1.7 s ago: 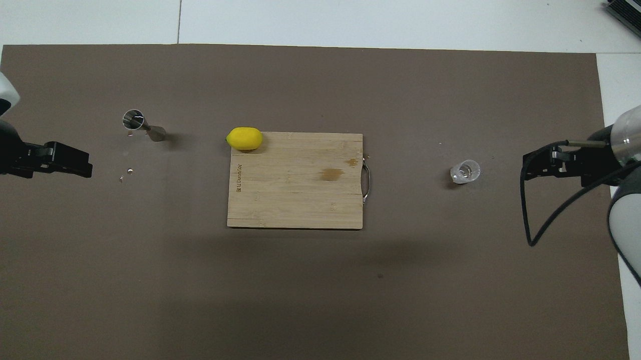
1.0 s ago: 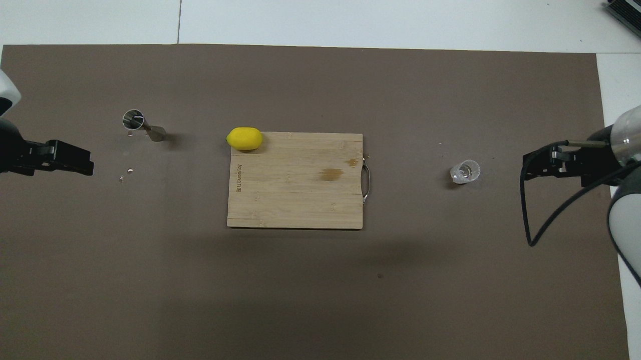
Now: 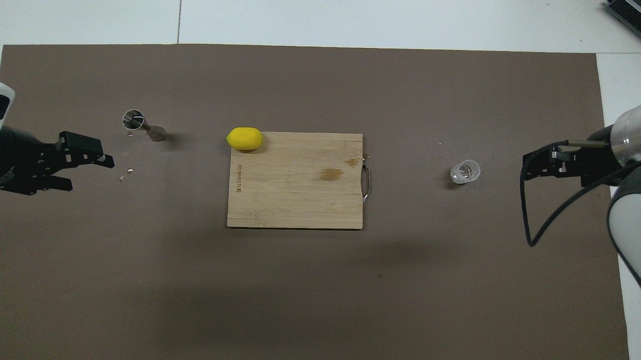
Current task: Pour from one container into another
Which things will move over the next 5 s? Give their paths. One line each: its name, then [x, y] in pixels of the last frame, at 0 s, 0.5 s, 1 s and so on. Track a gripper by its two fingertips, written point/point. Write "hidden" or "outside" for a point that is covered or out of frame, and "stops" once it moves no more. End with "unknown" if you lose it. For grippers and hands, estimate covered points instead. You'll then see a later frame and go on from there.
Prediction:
metal jigger: [144, 126] [144, 126] [144, 126] [144, 126] [144, 126] [144, 126] [144, 126] [144, 126] [144, 126] [145, 125] [172, 113]
robot's left gripper: [109, 161]/[70, 184] [93, 130]/[91, 176] [88, 119]/[108, 156] [108, 129]/[127, 156] [117, 121]/[136, 150] [120, 112]/[139, 140] [122, 104]/[143, 132] [123, 104]/[142, 130] [127, 105]/[143, 127] [131, 107]/[142, 123] [152, 91]/[162, 109]

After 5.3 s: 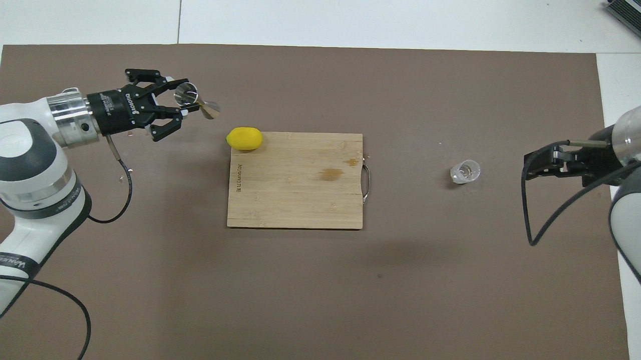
metal jigger: [197, 101] [278, 118] [323, 146] [337, 155] stops
robot's left gripper: [186, 82]/[195, 103] [276, 99]/[285, 119] [329, 130]/[338, 149] [336, 137]/[345, 156] [334, 139]/[344, 157] [326, 132]/[344, 165] [330, 122]/[347, 161] [249, 83]/[263, 127] [188, 68]/[191, 114] [121, 85]/[109, 128] [123, 126]/[85, 147]
robot's right gripper: [583, 180]/[528, 174] [583, 180]/[528, 174] [583, 180]/[528, 174] [583, 181]/[528, 174] [583, 172]/[530, 159] [564, 163]/[526, 133] [528, 160]/[506, 126] [501, 166]/[489, 132] [485, 181]/[475, 149] [475, 188]/[467, 157] [467, 190]/[460, 161]

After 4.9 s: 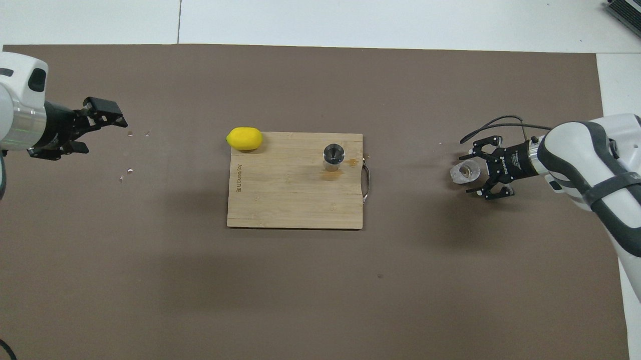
small clear glass: [465, 172] [464, 173] [452, 159] [434, 143] [397, 135] [366, 136] [353, 141] [353, 145] hidden hidden hidden
robot's left gripper: [122, 122]/[86, 146] [113, 154]/[67, 158] [95, 172]/[43, 173] [82, 180]/[28, 181] [81, 180]/[26, 182] [81, 178]/[26, 179] [82, 161]/[28, 162] [86, 164]/[31, 165] [75, 173]/[20, 174] stops
robot's right gripper: [467, 190]/[461, 160] [462, 185]/[458, 166] [458, 173]/[456, 155] [430, 155]/[429, 135] [392, 147]/[392, 127] [372, 149]/[369, 128] [361, 150]/[357, 129] [366, 148]/[359, 127] [360, 149]/[352, 129] stops

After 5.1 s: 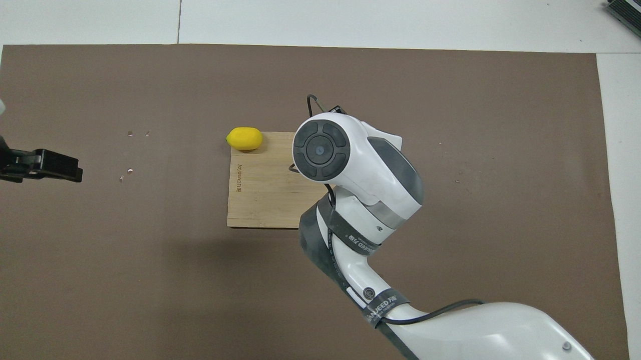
robot's right gripper: [363, 148]/[352, 129] [365, 146]/[353, 128] [364, 147]/[352, 129] [364, 147]/[350, 130] [362, 149]/[348, 132] [362, 149]/[348, 133] [362, 150]/[348, 133] [362, 149]/[348, 133] [362, 151]/[348, 133] [364, 156]/[352, 138] [373, 159]/[365, 138]

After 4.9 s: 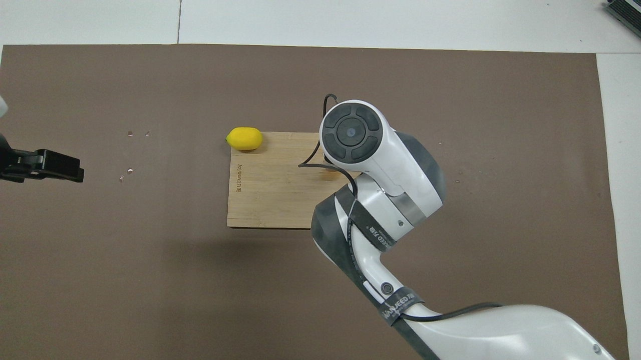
small clear glass: hidden [383, 142] [420, 146] [453, 154] [458, 165] [466, 169] stops
robot's right gripper: [370, 159]/[361, 139] [388, 156]/[384, 135] [420, 158]/[417, 139] [449, 166]/[447, 147] [455, 175]/[453, 157] [462, 182]/[460, 160] [474, 180]/[468, 145] [471, 177]/[447, 147] [506, 170]/[465, 153] [548, 166]/[498, 154] [593, 165]/[537, 153]

